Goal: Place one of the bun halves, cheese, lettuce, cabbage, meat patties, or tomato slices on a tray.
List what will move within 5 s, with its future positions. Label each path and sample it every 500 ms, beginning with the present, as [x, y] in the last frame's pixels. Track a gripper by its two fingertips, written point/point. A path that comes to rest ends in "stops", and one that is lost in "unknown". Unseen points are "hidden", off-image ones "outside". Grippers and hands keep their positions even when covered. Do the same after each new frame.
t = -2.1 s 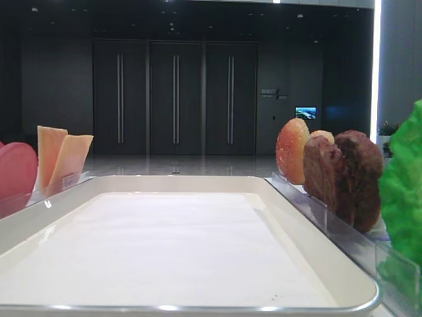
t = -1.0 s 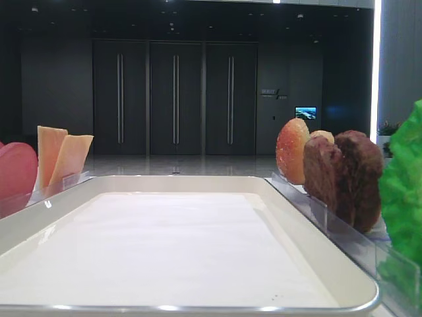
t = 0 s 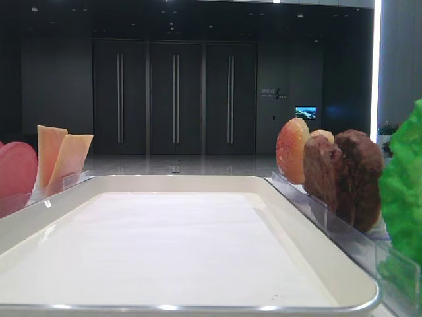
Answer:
bun half with pale cut face: hidden hidden hidden hidden hidden hidden hidden hidden hidden [37, 93] [59, 105]
black robot gripper: outside outside outside outside outside outside outside outside outside [37, 60]/[12, 83] [58, 73]/[34, 95]

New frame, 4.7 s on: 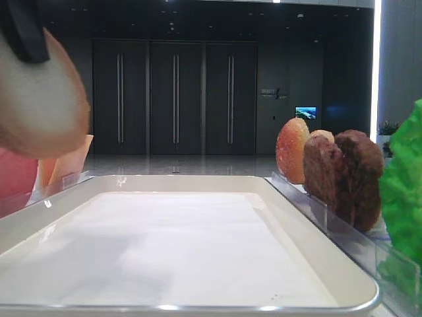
bun half with pale cut face: [37, 93] [77, 114] [117, 134] [142, 167] [154, 203] [147, 210] [140, 218] [134, 228] [130, 240] [128, 248] [128, 248]
black robot gripper: [37, 60]/[12, 83] [75, 83]/[51, 105] [114, 106]/[90, 128] [138, 140]/[113, 160] [149, 175]/[122, 195] [145, 176]/[109, 207] [142, 177]/[95, 220] [131, 161]/[79, 207] [109, 115]/[57, 150] [45, 70]/[16, 96] outside

